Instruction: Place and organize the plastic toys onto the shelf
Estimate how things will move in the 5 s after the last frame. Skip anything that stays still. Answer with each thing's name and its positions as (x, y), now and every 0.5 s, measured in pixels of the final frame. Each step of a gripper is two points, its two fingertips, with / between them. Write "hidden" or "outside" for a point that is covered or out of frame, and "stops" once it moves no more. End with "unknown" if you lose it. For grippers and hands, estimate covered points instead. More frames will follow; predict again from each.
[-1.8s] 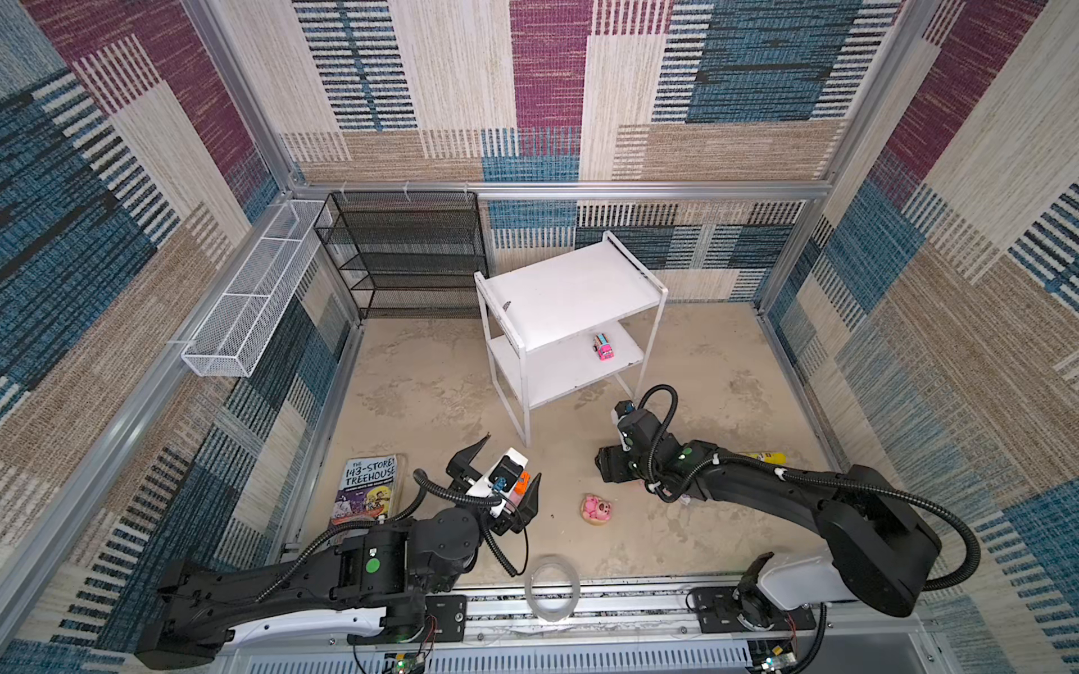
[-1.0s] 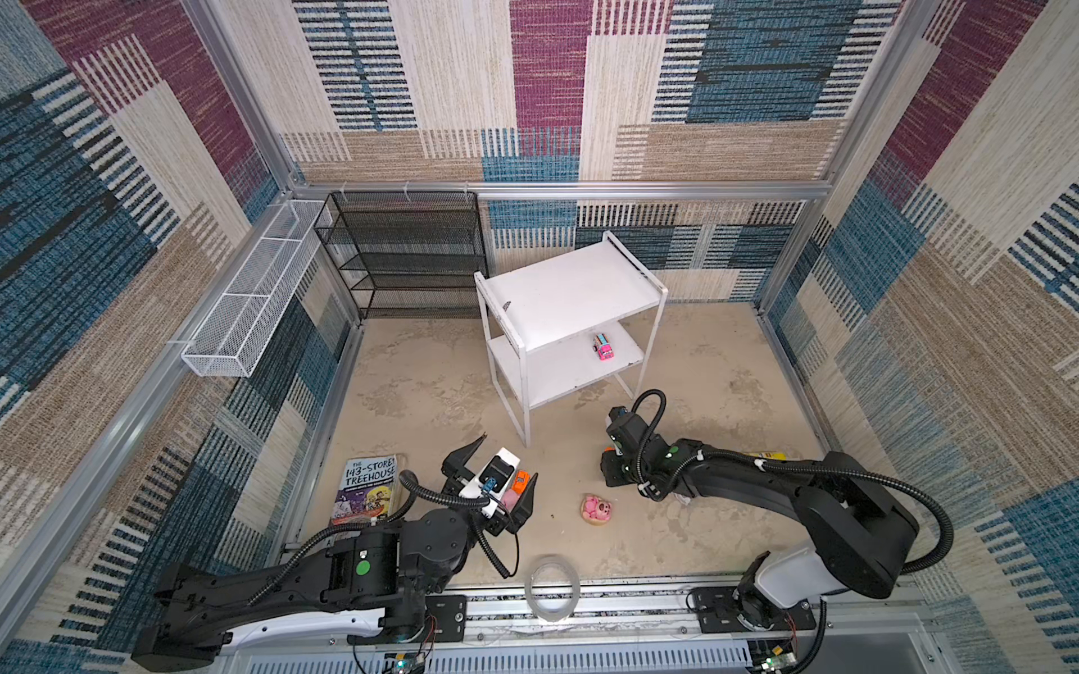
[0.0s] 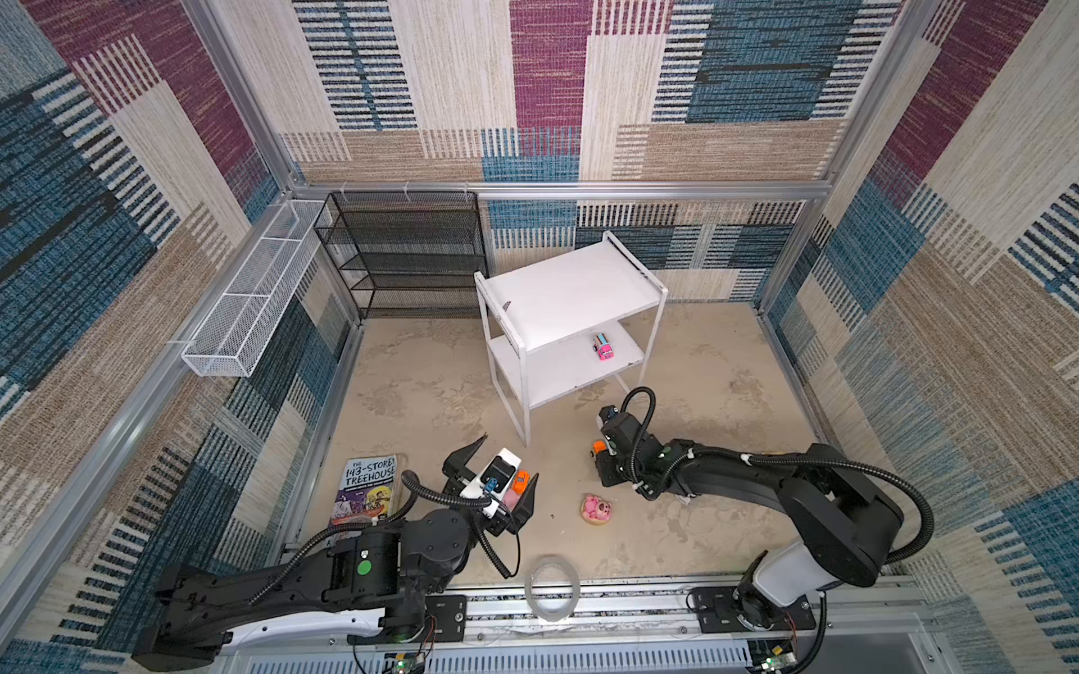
green and orange toy truck: (600, 450) (602, 426) (588, 399) (583, 382) (578, 370) (578, 362) (578, 356) stops
robot's right gripper: (597, 464)/(608, 461) (601, 445)/(611, 441) (586, 413)/(597, 409) (580, 397)/(590, 394) (575, 383)/(584, 382) (574, 374)/(584, 374) (573, 365)/(583, 366) (571, 361)/(582, 363) (568, 360)/(583, 363) (566, 362)/(584, 365) (573, 368)/(591, 371)

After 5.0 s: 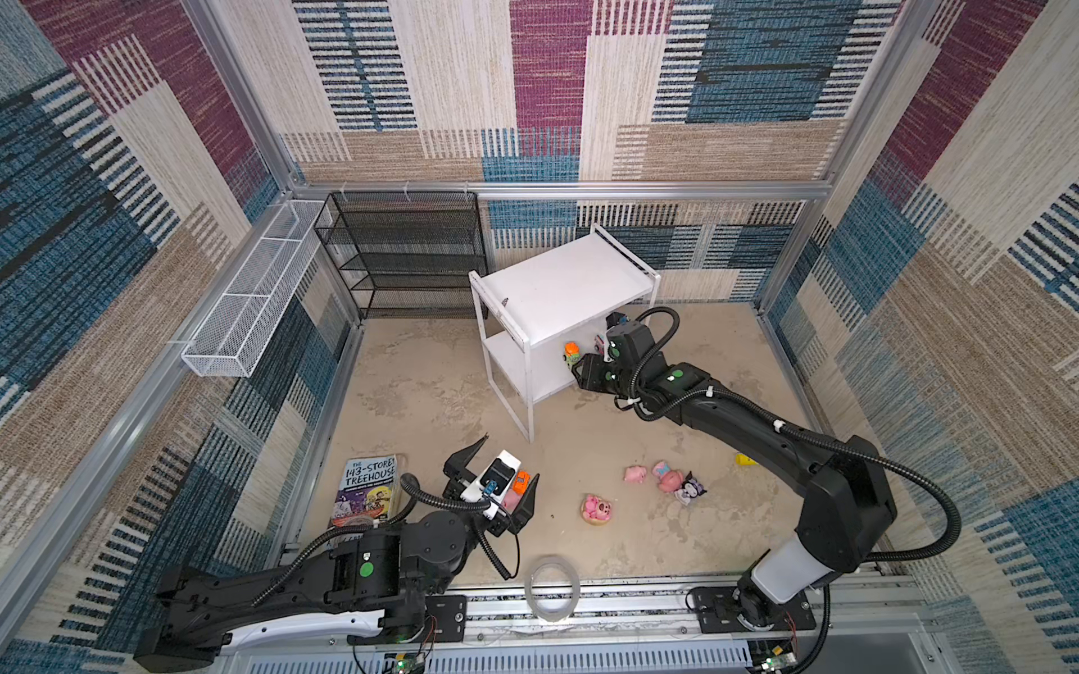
robot's left gripper: (488, 439)/(537, 475) (486, 439)/(535, 474) (486, 474)/(532, 502) (475, 495)/(520, 505) (500, 480)/(535, 490) (514, 476)/(533, 483) (526, 470)/(532, 472) (519, 470)/(540, 476) (509, 481)/(533, 488) (524, 483)/(536, 487) (578, 472)/(590, 476)
robot's right gripper: (573, 368)/(591, 371) (605, 396)/(613, 396) (619, 440)/(623, 438) (614, 465)/(618, 462) (611, 465)/(616, 462) (611, 463)/(615, 459) (610, 466)/(614, 462) (608, 474)/(614, 469) (604, 474)/(615, 463) (609, 475)/(621, 465) (623, 468)/(639, 463)

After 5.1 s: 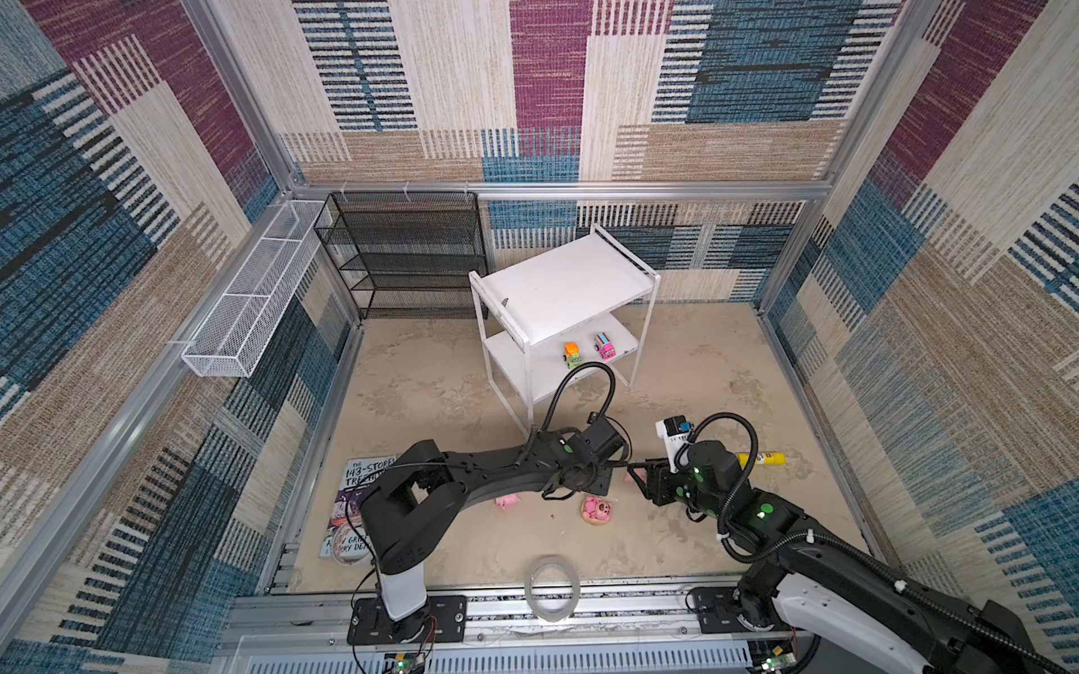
orange toy car: hidden (609, 477) (601, 478) (583, 469) hidden hidden (585, 458) (579, 420) (563, 391) (553, 386) (546, 377)
robot's left gripper: (587, 473)/(601, 477) (576, 466)/(602, 472) (513, 458)/(552, 470) (489, 461)/(530, 474) stops
robot's right gripper: (628, 468)/(644, 464) (626, 479)/(641, 478) (592, 483)/(614, 484) (574, 469)/(594, 469) (570, 459)/(588, 458) (575, 461)/(591, 459) (582, 466)/(594, 463) (577, 431)/(588, 427) (560, 396)/(571, 392) (548, 393)/(559, 390) (541, 385)/(553, 382)

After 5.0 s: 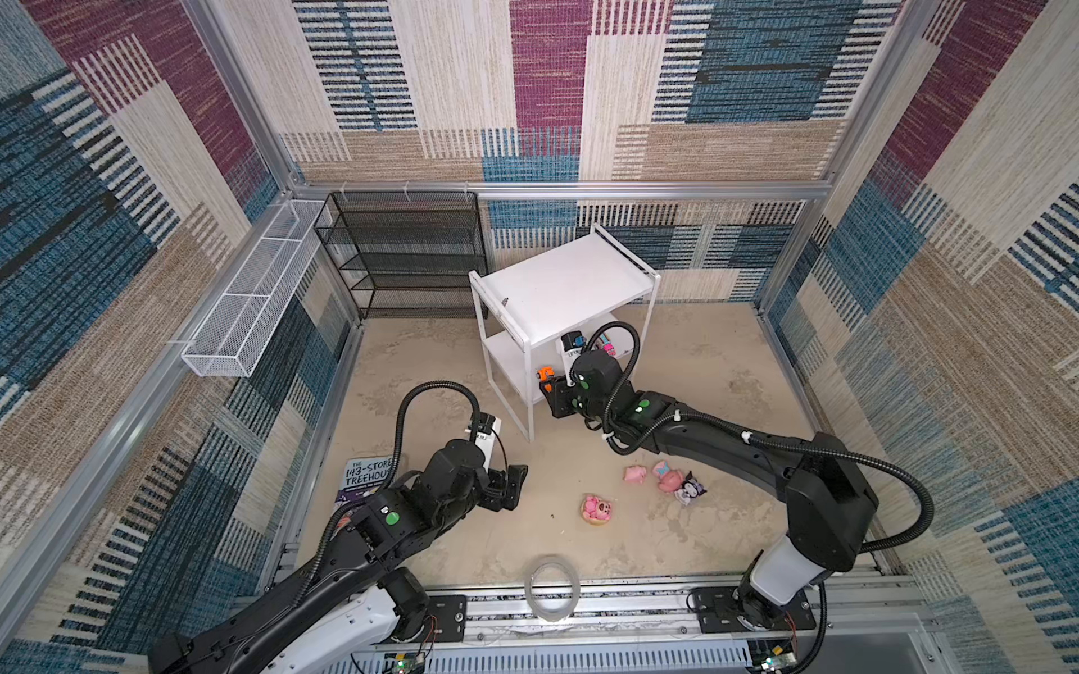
robot's left gripper: (485, 457)/(526, 469) (485, 457)/(525, 469) (484, 457)/(525, 469) (485, 458)/(525, 470) (483, 461)/(524, 472) (483, 503)/(520, 510) (495, 498)/(528, 502) (518, 503)/(546, 506) (520, 501)/(544, 508) (526, 508)/(545, 516) (535, 508)/(542, 511)
robot's right gripper: (541, 385)/(553, 382) (540, 387)/(552, 384) (534, 383)/(548, 381) (535, 385)/(551, 382) (541, 395)/(562, 391) (573, 447)/(600, 436) (577, 467)/(601, 453) (582, 472)/(606, 457) (584, 474)/(608, 459) stops

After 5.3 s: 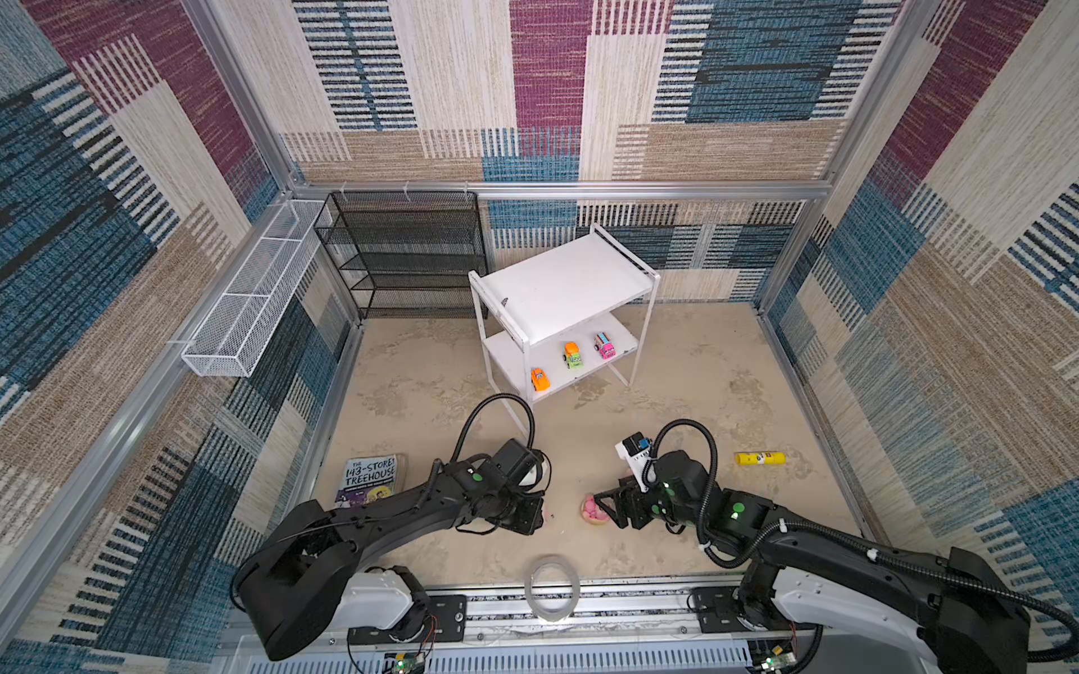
robot's left gripper: (534, 522)/(542, 524) (524, 522)/(534, 521) (505, 513)/(530, 508) (497, 487)/(529, 484) (500, 485)/(533, 487) (500, 484)/(533, 487) (501, 483)/(534, 486) (500, 482)/(533, 485) (500, 483)/(533, 486) (501, 478)/(535, 481) (504, 474)/(538, 477)
robot's right gripper: (595, 500)/(619, 485) (593, 521)/(617, 503) (590, 519)/(615, 502) (611, 476)/(648, 475) (666, 465)/(701, 488) (669, 484)/(700, 512) (661, 448)/(694, 468) (642, 459)/(676, 469) (643, 473)/(673, 480) (651, 475)/(668, 478) (639, 456)/(649, 455)

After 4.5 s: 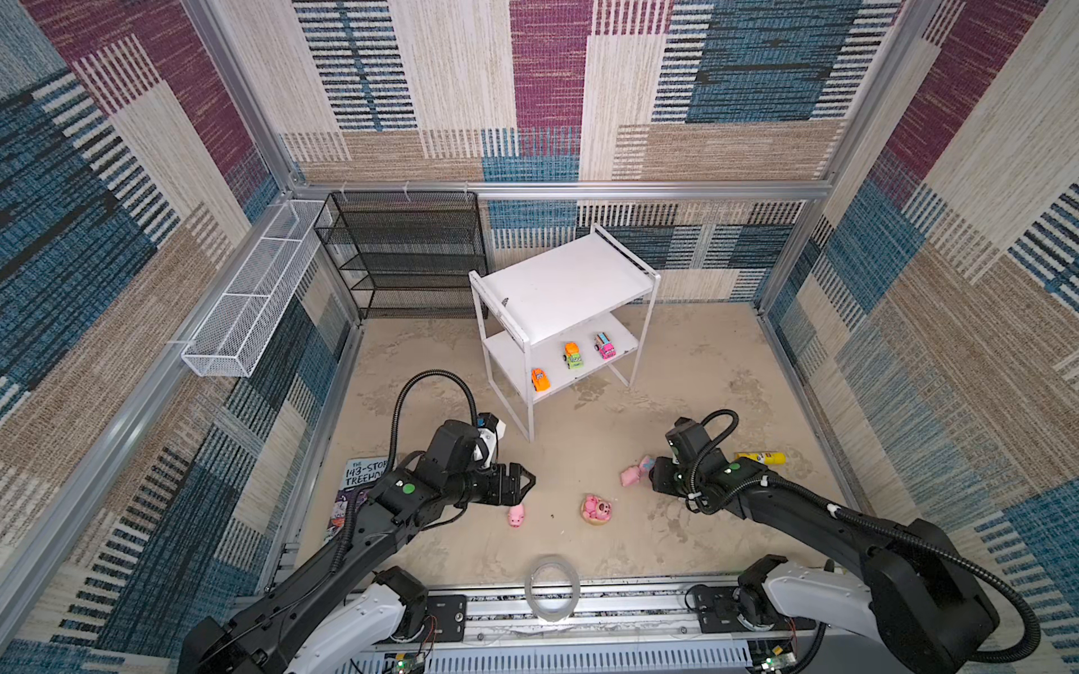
pink and lilac toy figure: (652, 468) hidden (636, 457) hidden (624, 457) (596, 483) (570, 500) (555, 504) (561, 497) (576, 498) (586, 519)
robot's left gripper: (501, 478)/(535, 481) (504, 474)/(538, 477) (507, 474)/(542, 477) (508, 473)/(543, 477) (508, 473)/(543, 477) (518, 474)/(550, 478) (542, 499)/(563, 505) (550, 502)/(567, 508) (561, 501)/(565, 502) (576, 504)/(577, 507) (584, 540)/(579, 545)
robot's right gripper: (651, 475)/(668, 478) (639, 456)/(649, 455) (621, 472)/(652, 468) (622, 468)/(654, 463) (621, 460)/(642, 456) (576, 491)/(592, 471) (553, 515)/(566, 486) (543, 515)/(556, 484) (547, 510)/(563, 477) (596, 526)/(608, 470) (595, 559)/(591, 491)

